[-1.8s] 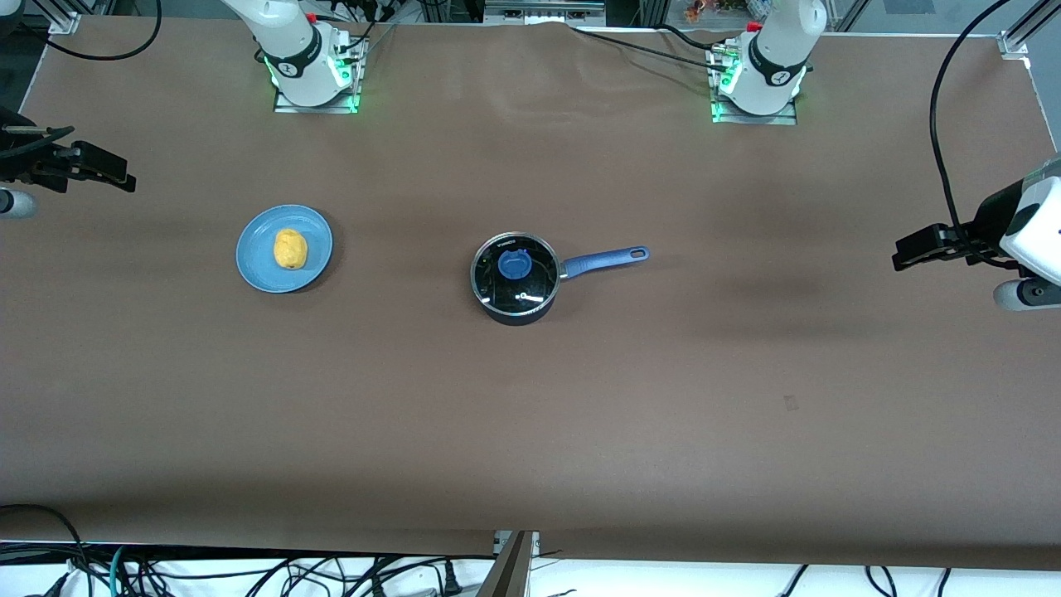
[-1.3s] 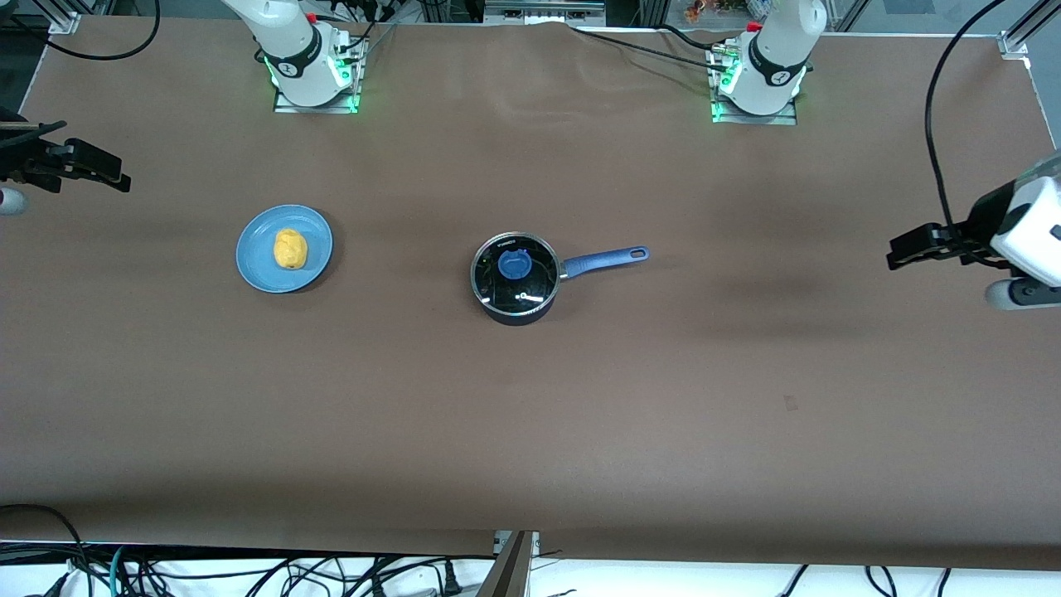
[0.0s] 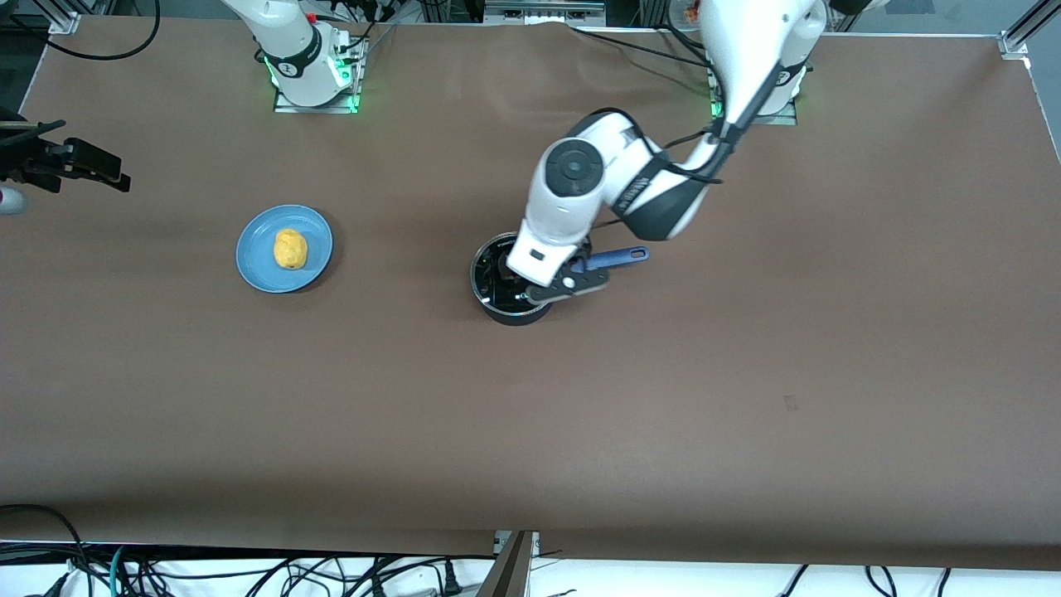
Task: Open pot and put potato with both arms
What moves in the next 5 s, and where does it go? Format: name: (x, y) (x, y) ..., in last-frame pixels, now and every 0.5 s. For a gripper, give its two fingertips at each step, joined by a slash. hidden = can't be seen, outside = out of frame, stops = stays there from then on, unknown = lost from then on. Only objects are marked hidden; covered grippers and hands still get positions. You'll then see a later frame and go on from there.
glass lid with blue knob: (514, 274) (514, 274) (514, 274) (523, 278) (571, 305) (620, 331) (694, 355) (811, 363) (826, 361) stops
robot's left gripper: (515, 275)/(561, 264) (494, 263)/(538, 252) (497, 265)/(534, 256) (498, 266)/(528, 258) (498, 266)/(529, 258) (515, 278)/(549, 270) (697, 350)/(733, 349) (806, 354)/(838, 359) (819, 349)/(850, 354) (835, 343)/(882, 350) (872, 279)/(931, 283)
robot's right gripper: (65, 186)/(129, 186) (66, 186)/(129, 186) (66, 186)/(129, 185) (66, 186)/(129, 185) (66, 186)/(129, 185) (66, 186)/(129, 185) (76, 188)/(139, 187) (167, 209)/(226, 199) (205, 228)/(257, 219) (246, 241)/(290, 234) (265, 248)/(306, 242)

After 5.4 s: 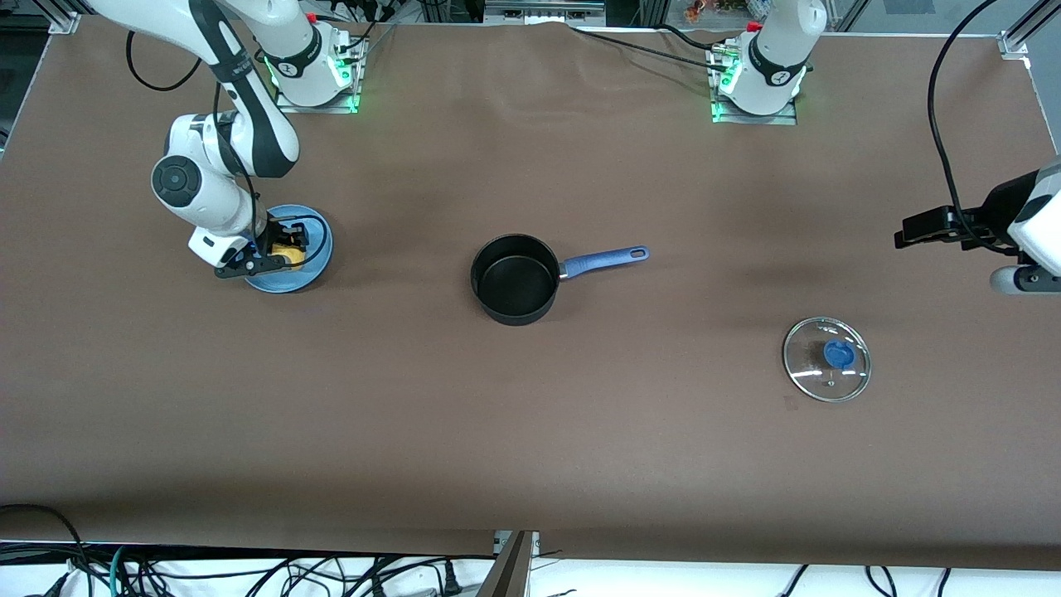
yellow potato: (290, 249) (353, 261) (416, 272) (472, 282) (498, 283) (508, 282) stops
robot's right gripper: (275, 251)/(301, 247) (246, 239)/(275, 234) (339, 254)/(369, 253) (470, 278)/(498, 282) (495, 277)/(521, 282) (498, 273)/(523, 277) (493, 272)/(534, 278) (380, 272)/(432, 278) (206, 265)/(264, 266) (145, 236)/(208, 233) (113, 231)/(173, 229)

